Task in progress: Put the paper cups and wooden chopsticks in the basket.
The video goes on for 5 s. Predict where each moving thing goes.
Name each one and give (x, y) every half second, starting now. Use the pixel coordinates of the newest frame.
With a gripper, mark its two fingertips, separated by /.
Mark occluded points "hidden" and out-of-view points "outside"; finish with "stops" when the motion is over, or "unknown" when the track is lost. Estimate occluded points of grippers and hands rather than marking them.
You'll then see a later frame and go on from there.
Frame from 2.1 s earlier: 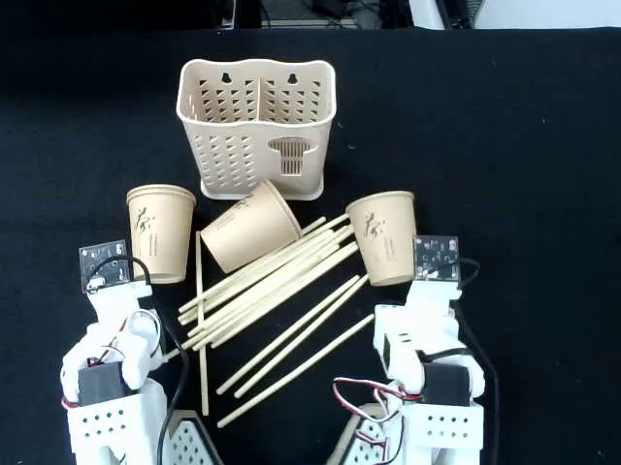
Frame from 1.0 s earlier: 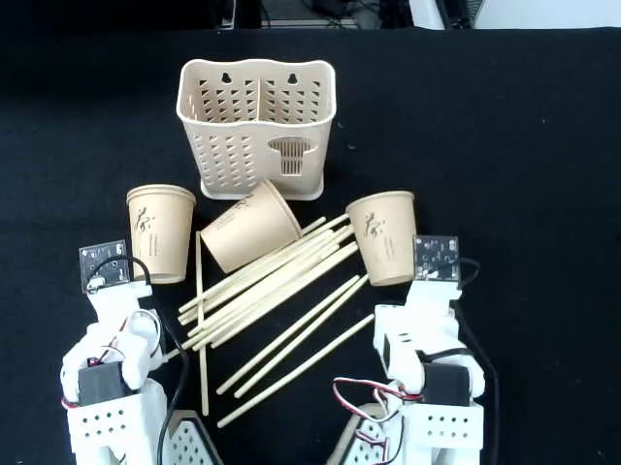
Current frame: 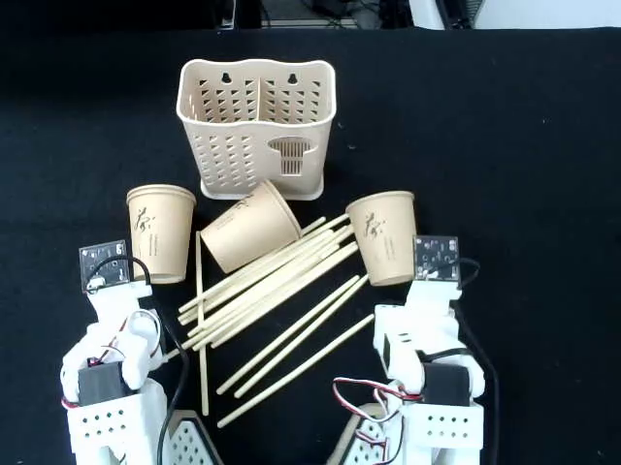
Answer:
brown paper cup: (385, 237) (385, 237) (385, 237) (385, 237) (385, 237) (385, 237) (384, 237) (383, 236) (382, 235) (382, 233) (386, 217)
right gripper: (421, 325)/(411, 325) (421, 325)/(411, 325) (421, 325)/(411, 325) (417, 323)/(408, 323) (410, 293)/(398, 293) (418, 228)/(393, 232) (428, 193)/(391, 201) (415, 199)/(382, 203) (404, 202)/(374, 215) (394, 204)/(367, 231) (406, 203)/(382, 222)

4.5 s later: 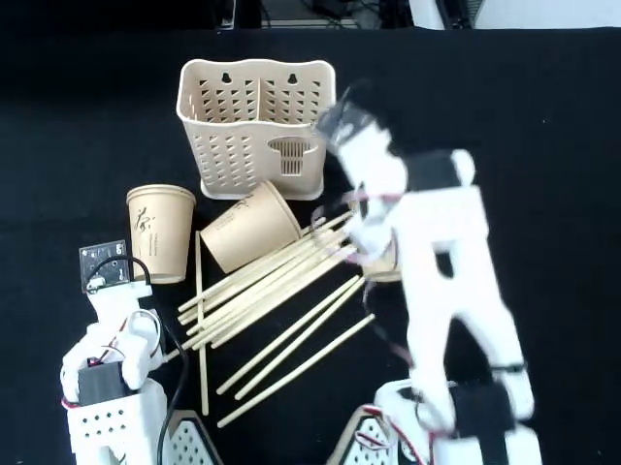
brown paper cup: (382, 233) (386, 217) (391, 201) (396, 187) (407, 179) (410, 178) (407, 181) (406, 181) (406, 181) (406, 194) (418, 206)
right gripper: (394, 204)/(367, 231) (406, 203)/(382, 222) (418, 202)/(397, 214) (426, 196)/(408, 201) (421, 169)/(398, 172) (420, 159)/(397, 162) (423, 160)/(401, 166) (415, 154)/(388, 157) (415, 155)/(386, 158) (412, 165)/(392, 172) (413, 172)/(402, 181)

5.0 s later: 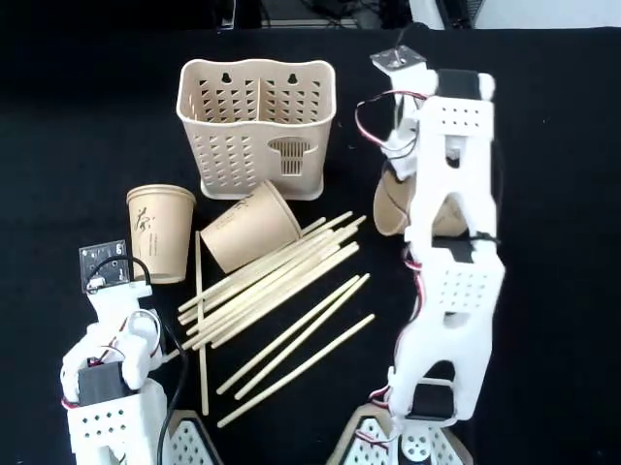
brown paper cup: (418, 206) (439, 208) (449, 205) (440, 198) (432, 191) (438, 191) (442, 189) stops
brown paper cup: (251, 227) (251, 227) (251, 227) (251, 227) (251, 227) (251, 227) (251, 227) (251, 227) (251, 227) (249, 228) (265, 221)
right gripper: (413, 172)/(402, 181) (459, 180)/(448, 187) (484, 187)/(473, 192) (476, 195)/(465, 199) (468, 203)/(456, 205) (471, 205)/(457, 207) (437, 209)/(411, 216) (361, 221)/(326, 241) (312, 213)/(283, 244) (287, 215)/(262, 256) (293, 215)/(269, 252)

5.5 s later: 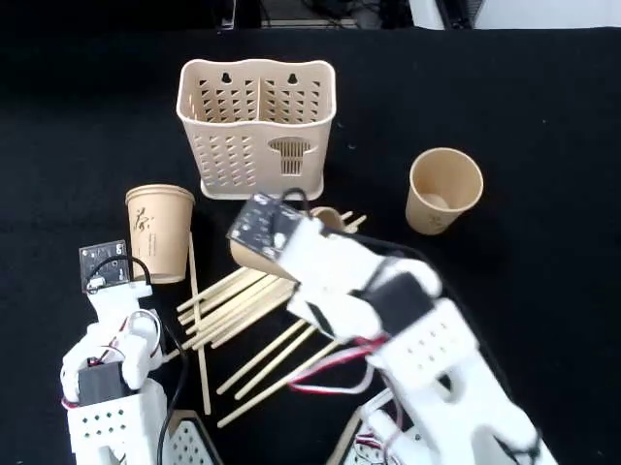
brown paper cup: (289, 244) (359, 212) (429, 179) (481, 155) (464, 165) (457, 171) (452, 175) (447, 174) (447, 183) stops
right gripper: (316, 242)/(295, 277) (384, 212)/(362, 247) (451, 182)/(429, 217) (502, 158)/(480, 194) (490, 161)/(469, 198) (486, 165)/(465, 202) (483, 173)/(464, 207) (482, 164)/(464, 199) (481, 149)/(458, 182) (474, 163)/(438, 194) (449, 199)/(404, 237)

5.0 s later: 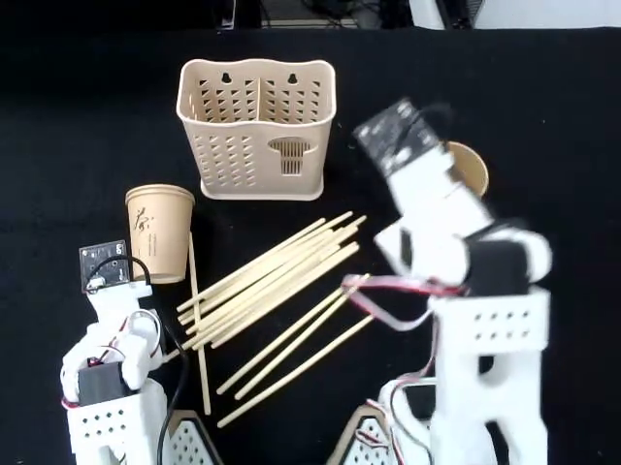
brown paper cup: (159, 232) (159, 232) (159, 232) (159, 232) (154, 246) (145, 268) (136, 291) (130, 300) (125, 306) stops
left gripper: (146, 334)/(136, 336) (116, 312)/(107, 314) (66, 235)/(52, 240) (117, 179)/(74, 193) (127, 186)/(81, 198) (118, 218)/(73, 220) (109, 250)/(66, 243) (90, 268)/(52, 256) (69, 281)/(37, 267) (31, 287)/(9, 280) (40, 310)/(19, 314)
right gripper: (449, 199)/(404, 237) (375, 269)/(343, 294) (367, 281)/(337, 300) (366, 285)/(337, 303) stops

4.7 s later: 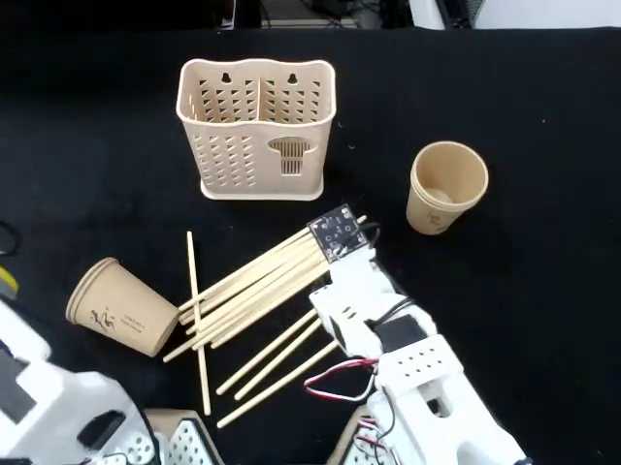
brown paper cup: (122, 308) (122, 308) (139, 315) (156, 321) (173, 327) (173, 327) (173, 327) (170, 325) (167, 322) (164, 318) (164, 317)
wooden chopstick: (198, 323) (198, 323) (203, 323) (208, 323) (213, 324) stops
left gripper: (17, 295)/(0, 293) (56, 320)/(31, 327) (94, 312)/(64, 313) (131, 304)/(97, 298) (169, 295)/(130, 283) (165, 306)/(137, 286) (161, 317)/(144, 290) (155, 315)/(140, 289) (148, 309)/(133, 288) (142, 303)/(126, 286) (138, 303)/(126, 289)

